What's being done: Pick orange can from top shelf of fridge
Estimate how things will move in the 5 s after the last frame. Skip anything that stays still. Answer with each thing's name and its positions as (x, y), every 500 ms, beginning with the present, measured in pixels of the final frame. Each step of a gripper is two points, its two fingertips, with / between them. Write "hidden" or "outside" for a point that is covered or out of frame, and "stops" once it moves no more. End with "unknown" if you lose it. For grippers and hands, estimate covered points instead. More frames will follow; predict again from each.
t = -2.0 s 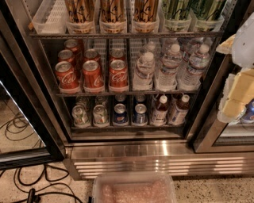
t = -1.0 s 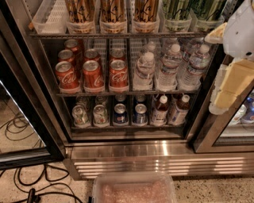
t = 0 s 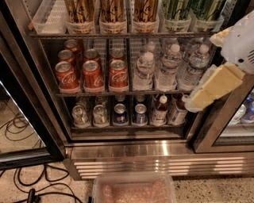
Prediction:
robot gripper: (188, 105)/(211, 39) (173, 91)/(214, 34) (169, 86)/(214, 30) (158, 81)/(204, 25) (147, 77)/(194, 21) (139, 75)/(190, 21) (135, 77)/(197, 29) (135, 67)/(199, 24) (135, 63)/(202, 21) (135, 51)/(192, 22) (135, 41)/(184, 18)

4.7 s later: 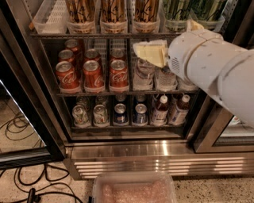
robot gripper: (135, 47)/(189, 22) (135, 37)/(181, 16) (134, 28)/(173, 10) (133, 20)/(167, 5) (132, 17)/(165, 3) (130, 15)/(162, 1) (129, 11)/(160, 1) (130, 8)/(157, 2) (130, 6)/(156, 2) (131, 5)/(155, 2) (132, 3)/(155, 1)

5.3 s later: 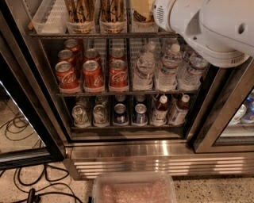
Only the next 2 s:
orange LaCroix can: (144, 3) (143, 3) (149, 10) (167, 23) (174, 29)
robot gripper: (133, 0)/(155, 0) (132, 1)/(152, 0) (135, 3)/(155, 0) (151, 17)/(166, 8) (156, 28)/(171, 17)

